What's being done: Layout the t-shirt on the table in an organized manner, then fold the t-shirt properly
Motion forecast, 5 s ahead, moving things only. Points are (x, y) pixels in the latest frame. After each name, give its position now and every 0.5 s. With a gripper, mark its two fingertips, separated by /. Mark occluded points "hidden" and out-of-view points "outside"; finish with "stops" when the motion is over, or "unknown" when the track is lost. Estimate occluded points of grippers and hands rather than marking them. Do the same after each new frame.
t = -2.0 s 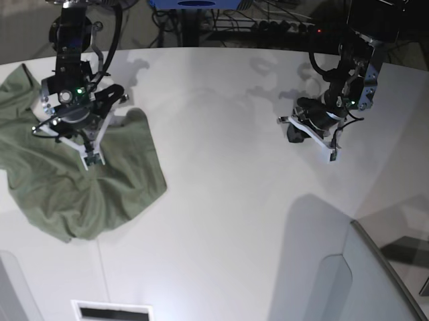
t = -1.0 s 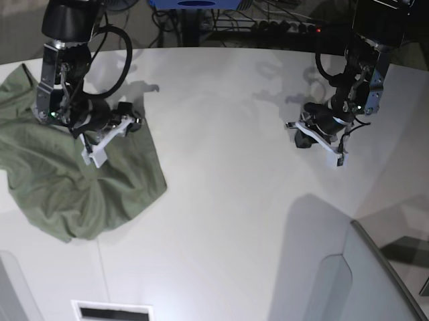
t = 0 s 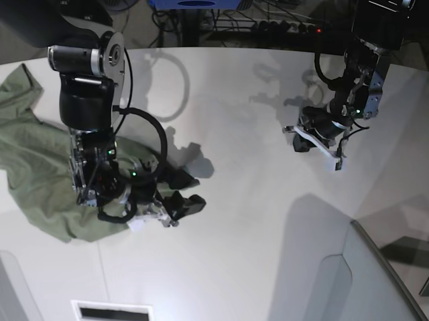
green t-shirt: (72, 174) (76, 175) (79, 175) (79, 175) (78, 175) (79, 175) (90, 168) (92, 166) (91, 164) (89, 163) (87, 161)
robot's left gripper: (297, 149)/(297, 149) (243, 153)/(242, 153) (225, 153)/(203, 153) (194, 169)/(174, 174) (187, 183)/(177, 187) (188, 189)/(187, 189) (227, 181)/(227, 181) (229, 178)/(229, 178) (229, 178)/(229, 178) (234, 219)/(234, 219) (225, 248)/(225, 248)
robot's right gripper: (200, 208)/(187, 189) (135, 205)/(119, 201) (68, 147)/(51, 146) (78, 125)/(59, 126) (41, 111)/(24, 106) (18, 101)/(7, 92) outside (12, 104)/(2, 90) (12, 90)/(11, 90) outside outside

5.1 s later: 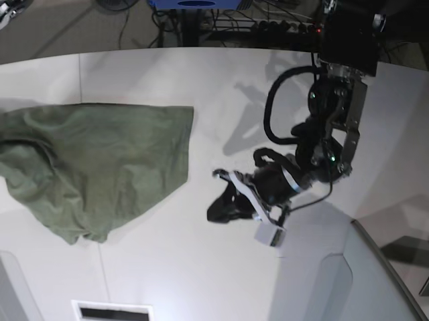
green t-shirt: (87, 160) (87, 160) (87, 160) (85, 162) (80, 165) (88, 193) (109, 233) (110, 263) (120, 286) (119, 295) (129, 301)
robot's left gripper: (214, 221)/(214, 221) (197, 144)/(170, 142) (194, 118)/(172, 122) (168, 127)/(147, 126) (155, 149)/(155, 149) (198, 245)/(197, 245) (252, 308)/(252, 308) outside outside outside outside

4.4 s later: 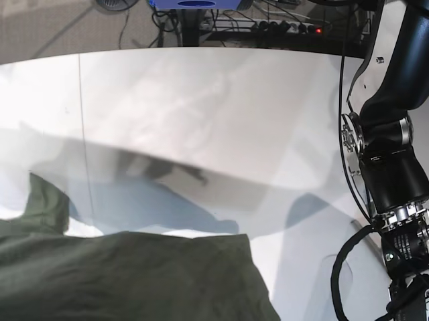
green t-shirt: (117, 294) (127, 300) (136, 305) (141, 305) (129, 278) (134, 221) (135, 216) (137, 214) stops
robot's left gripper: outside outside outside outside (259, 281)/(259, 281) (265, 204)/(265, 204) (274, 180)/(273, 180) (317, 220)/(282, 210) (260, 190)/(260, 190) (252, 183)/(252, 183) (260, 184)/(260, 184)
robot's right gripper: outside outside outside outside outside (15, 191)/(14, 191) (29, 171)/(10, 162) (12, 180)/outside (48, 161)/(47, 161) (60, 146)/(59, 146) (60, 119)/(59, 119)

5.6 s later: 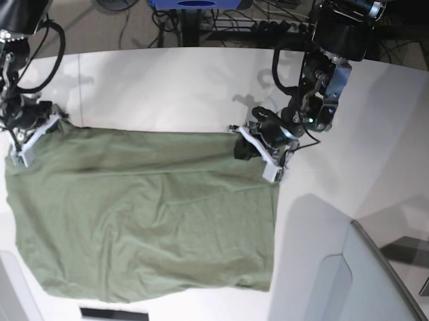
green t-shirt: (136, 209) (136, 209) (134, 202) (134, 199) (136, 189) (147, 184) (158, 180) (172, 175) (186, 169) (185, 171) (182, 174)
robot's left gripper: (238, 157)/(238, 157) (256, 148)/(256, 147) (243, 174)/(243, 174) (271, 147)/(271, 147) (297, 149)/(297, 149) (270, 174)/(269, 174) (290, 161)/(290, 161) (328, 148)/(328, 148) (303, 173)/(303, 173) (282, 203)/(282, 203) (272, 210)/(272, 210)
robot's right gripper: (60, 132)/(59, 132) (65, 121)/(64, 121) (63, 109)/(62, 109) (68, 97)/(67, 97) (68, 105)/(68, 105) (18, 130)/(0, 121) (20, 115)/(18, 113) (30, 128)/(29, 128) (75, 132)/(74, 132) (59, 149)/(58, 149) (65, 176)/(64, 176)

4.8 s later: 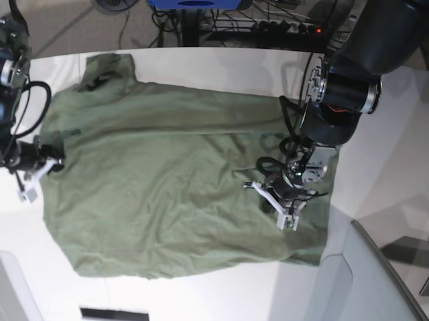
green t-shirt: (182, 174) (182, 174) (181, 174) (176, 173) (168, 172) (161, 171) (155, 169) (151, 169) (151, 169) (151, 174) (151, 177)
robot's left gripper: (269, 208)/(269, 208) (275, 235)/(274, 235) (283, 185)/(283, 185) (290, 141)/(290, 141) (264, 125)/(264, 125) (256, 171)/(256, 171) (279, 216)/(279, 216) (242, 182)/(242, 182) (232, 158)/(232, 158) (258, 160)/(258, 160) (266, 196)/(266, 196)
robot's right gripper: (64, 167)/(63, 167) (39, 205)/(38, 205) (74, 124)/(62, 126) (92, 126)/(89, 126) (56, 126)/(54, 126) (34, 146)/(32, 146) (91, 137)/(88, 138) (73, 191)/(70, 191) (56, 176)/(53, 176) (52, 155)/(49, 155) (49, 165)/(46, 165)

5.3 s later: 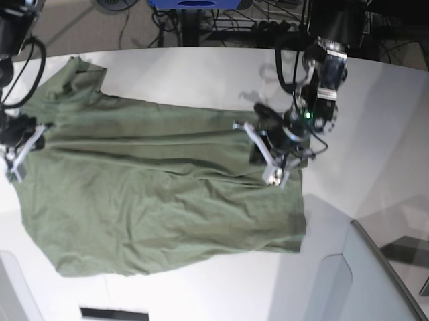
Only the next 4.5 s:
green t-shirt: (151, 179) (152, 177) (153, 174) (153, 172) (152, 169) (154, 171) (156, 174) (156, 175) (155, 173) (154, 171)
robot's left gripper: (255, 161)/(255, 161) (258, 128)/(258, 128) (266, 135)/(266, 135) (278, 116)/(278, 116) (285, 125)/(285, 125) (297, 156)/(297, 156) (315, 163)/(315, 163) (325, 185)/(325, 185) (260, 149)/(260, 149) (266, 94)/(266, 94)
robot's right gripper: (48, 149)/(45, 149) (65, 117)/(62, 117) (61, 127)/(57, 127) (85, 104)/(82, 105) (64, 101)/(61, 101) (118, 110)/(115, 111) (108, 102)/(105, 103) (94, 101)/(91, 102) (112, 113)/(109, 114) (92, 131)/(89, 132)

